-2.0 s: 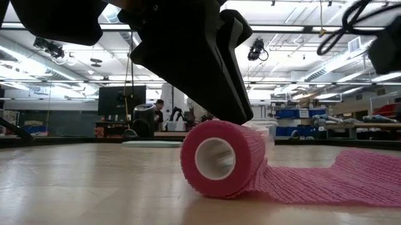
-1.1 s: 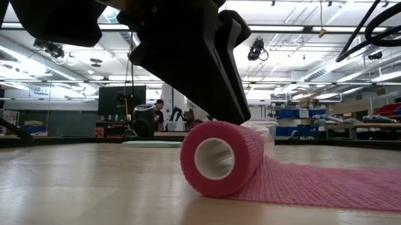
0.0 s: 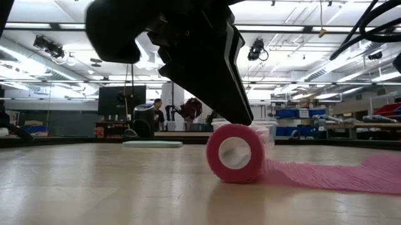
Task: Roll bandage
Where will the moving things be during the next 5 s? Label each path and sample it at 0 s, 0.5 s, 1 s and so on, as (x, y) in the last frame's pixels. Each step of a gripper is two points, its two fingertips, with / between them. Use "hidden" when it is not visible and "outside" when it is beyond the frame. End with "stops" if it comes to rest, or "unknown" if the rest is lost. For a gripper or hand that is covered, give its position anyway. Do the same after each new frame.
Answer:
pink bandage roll: (258, 161) (258, 159) (262, 159) (259, 159) (259, 159) (272, 159) (287, 158) (298, 158) (308, 158) (318, 158) (328, 158)
robot's left gripper: (249, 122)/(248, 126) (245, 126)/(243, 130) (256, 121)/(254, 125) (287, 103)/(287, 105) (244, 110)/(240, 111) (266, 128)/(263, 131) (299, 127)/(300, 129) (258, 93)/(254, 94) (273, 115)/(271, 118) (328, 126)/(331, 132) (361, 86)/(370, 86)
robot's right gripper: outside outside outside outside outside outside (391, 114)/(390, 114) (383, 104)/(382, 105) outside outside outside

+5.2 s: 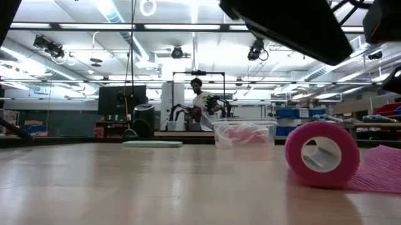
pink bandage roll: (332, 158) (332, 158) (336, 158) (348, 157) (356, 157) (361, 157) (375, 156) stops
robot's left gripper: (343, 58)/(347, 56) (269, 96)/(265, 97) (322, 113)/(324, 116) outside (373, 50)/(380, 48) (355, 116)/(359, 117) outside outside (387, 101)/(397, 103) (387, 104)/outside outside

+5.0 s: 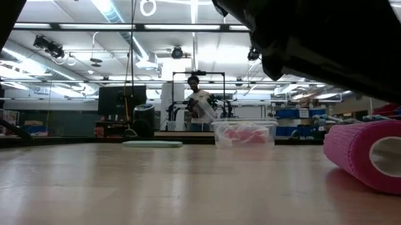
robot's left gripper: outside outside (381, 68)/(398, 59) (328, 104)/(330, 102) (326, 111)/(328, 112) (365, 83)/(370, 81) (345, 96)/(351, 93) (351, 85)/(353, 82) (366, 74)/(370, 72) outside outside

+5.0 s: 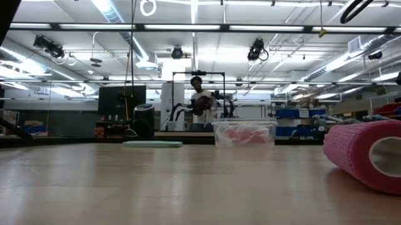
pink bandage roll: (375, 156) (375, 156) (378, 156) (386, 156) (391, 155) (390, 155) (388, 155) (388, 155) (388, 155) (391, 155) (393, 154)
robot's left gripper: outside outside (358, 113)/(366, 116) (382, 124)/(393, 128) outside (400, 96)/outside outside (374, 100)/(385, 95) (367, 101)/(372, 98) (390, 118)/(395, 120) outside

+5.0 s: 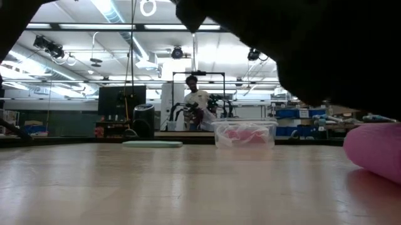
pink bandage roll: (393, 154) (394, 153) (395, 153) (399, 148) (400, 144) hidden hidden hidden hidden hidden hidden

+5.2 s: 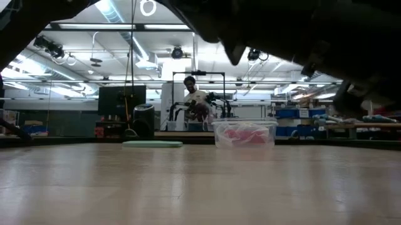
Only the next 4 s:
robot's left gripper: outside outside outside (395, 85)/outside outside outside outside outside (268, 45)/(270, 42)
robot's right gripper: outside outside outside outside outside outside outside (354, 84)/(353, 86) (308, 76)/(307, 78)

